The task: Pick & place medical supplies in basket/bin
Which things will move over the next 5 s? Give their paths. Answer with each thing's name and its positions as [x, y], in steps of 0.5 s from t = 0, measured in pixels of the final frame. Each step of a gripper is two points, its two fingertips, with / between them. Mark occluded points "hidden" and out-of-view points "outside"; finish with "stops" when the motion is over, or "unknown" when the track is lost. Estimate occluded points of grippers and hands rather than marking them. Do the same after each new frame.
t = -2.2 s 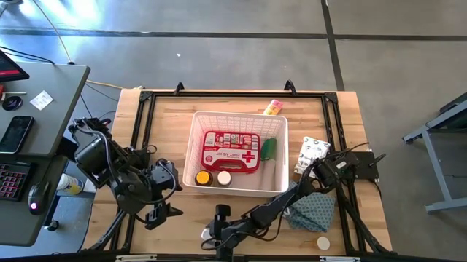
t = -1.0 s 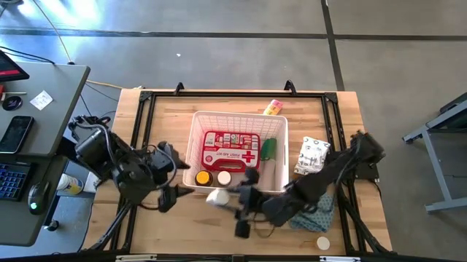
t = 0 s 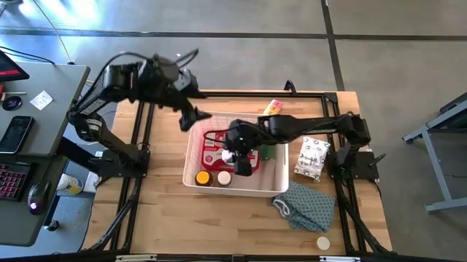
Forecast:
small white pill bottle: [228, 156] [231, 163] [233, 172] [229, 176] [229, 179] [231, 183] stops
robot's left gripper: [206, 97]/[213, 116] [211, 95]/[216, 111] [219, 100]/[223, 114] [215, 104]/[219, 118] [215, 105]/[218, 119] [215, 105]/[218, 120] [216, 105]/[219, 119] [216, 105]/[219, 119] [220, 104]/[223, 118] [222, 107]/[226, 121] [214, 107]/[224, 119]
robot's right gripper: [227, 161]/[227, 153] [230, 169]/[230, 162] [233, 178]/[232, 171] [228, 181]/[227, 173] [228, 186]/[228, 178] [229, 186]/[229, 176] [229, 179]/[229, 169] [231, 162]/[234, 152] [259, 129]/[266, 125] [294, 99]/[301, 97] [289, 98]/[294, 95]

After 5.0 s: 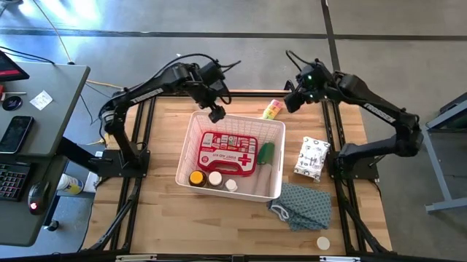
rainbow pill organizer: [264, 121] [264, 121] [264, 121] [264, 121] [264, 121] [264, 121] [277, 123] [290, 124] stops
robot's left gripper: [214, 107]/[224, 119] [209, 119]/[221, 132] [196, 119]/[209, 133] [195, 110]/[206, 125] [196, 104]/[208, 120] [194, 102]/[206, 117] [193, 102]/[205, 118] [195, 102]/[206, 118] [197, 101]/[208, 117] [201, 100]/[211, 117] [201, 102]/[211, 118]
robot's right gripper: [289, 98]/[294, 95] [286, 92]/[290, 89] [278, 99]/[285, 96] [275, 99]/[284, 97] [269, 101]/[278, 103] [263, 114]/[273, 117] [274, 118]/[285, 117] [290, 117]/[300, 114] [286, 120]/[296, 117] [286, 126]/[297, 127] [286, 120]/[297, 121]

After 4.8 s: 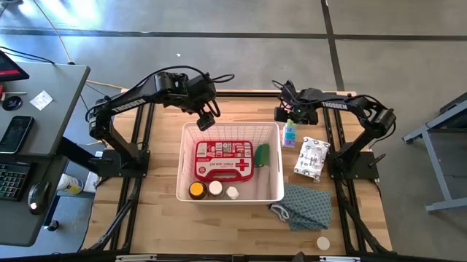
rainbow pill organizer: [290, 124] [290, 124] [290, 124] [290, 125] [288, 123] [275, 114] [261, 105] [244, 101] [220, 123] [217, 141] [219, 144]
robot's left gripper: [201, 101]/[211, 117] [201, 102]/[211, 118] [200, 102]/[211, 118] [200, 102]/[212, 118] [200, 103]/[212, 118] [200, 103]/[212, 118] [203, 91]/[215, 108] [202, 65]/[214, 83] [199, 63]/[208, 83] [198, 76]/[202, 96] [195, 81]/[199, 100]
robot's right gripper: [286, 121]/[297, 122] [285, 120]/[298, 122] [285, 121]/[299, 123] [285, 123]/[298, 125] [286, 125]/[294, 125] [288, 112]/[296, 111] [277, 87]/[283, 81] [240, 111]/[243, 101] [222, 132]/[224, 123] [216, 152]/[218, 142] [218, 149]/[218, 139]

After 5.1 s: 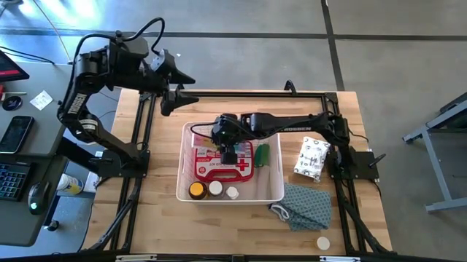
white patterned packet: [312, 158] [312, 158] [312, 158] [312, 158] [312, 158] [312, 158] [312, 158] [311, 158] [294, 150] stops
robot's left gripper: [195, 82]/[200, 100] [192, 81]/[200, 94] [194, 89]/[203, 101] [211, 101]/[219, 117] [214, 101]/[218, 122] [202, 84]/[207, 104] [209, 84]/[213, 103] [212, 84]/[218, 101] [212, 83]/[219, 101] [211, 87]/[217, 104] [208, 89]/[214, 106]
robot's right gripper: [218, 149]/[218, 139] [216, 152]/[216, 139] [226, 162]/[228, 149] [240, 139]/[250, 130] [278, 111]/[291, 105] [294, 125]/[307, 123] [306, 143]/[319, 145] [305, 147]/[318, 149] [286, 135]/[297, 139] [288, 139]/[300, 141] [298, 137]/[310, 139]

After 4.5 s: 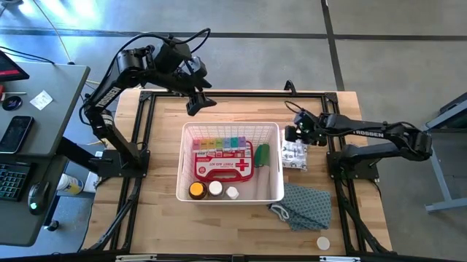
white patterned packet: [293, 150] [293, 150] [292, 150] [291, 152] [288, 154] [287, 147] [287, 135] [287, 122] stops
robot's left gripper: [211, 87]/[217, 104] [208, 89]/[214, 106] [207, 90]/[214, 106] [205, 91]/[213, 107] [205, 91]/[213, 107] [205, 91]/[213, 107] [205, 90]/[213, 106] [205, 89]/[213, 106] [203, 91]/[211, 107] stops
robot's right gripper: [288, 139]/[300, 141] [298, 137]/[310, 139] [296, 142]/[308, 145] [286, 140]/[295, 143] [288, 142]/[288, 142] [287, 139]/[287, 139] [293, 114]/[293, 114] [301, 103]/[302, 102] [285, 114]/[297, 112] [280, 117]/[293, 115] [279, 123]/[291, 120]

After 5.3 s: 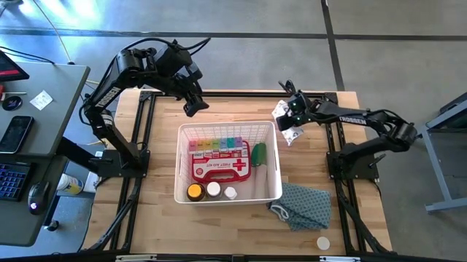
white patterned packet: [287, 122] [270, 115] [252, 108] [234, 128] [214, 143] [212, 163] stops
robot's left gripper: [199, 92]/[209, 107] [200, 91]/[208, 108] [196, 81]/[205, 99] [194, 81]/[202, 100] [186, 78]/[193, 98] [188, 88]/[190, 108] [185, 87]/[189, 107] [184, 89]/[190, 105] [183, 88]/[192, 105] [192, 89]/[202, 107] [192, 89]/[201, 107]
robot's right gripper: [281, 121]/[287, 120] [287, 106]/[292, 103] [258, 91]/[261, 86] [232, 133]/[233, 128] [210, 147]/[210, 142] [208, 168]/[209, 163] [207, 170]/[207, 159] [203, 164]/[202, 152] [201, 151]/[203, 137] [202, 152]/[205, 138] [198, 169]/[200, 156]

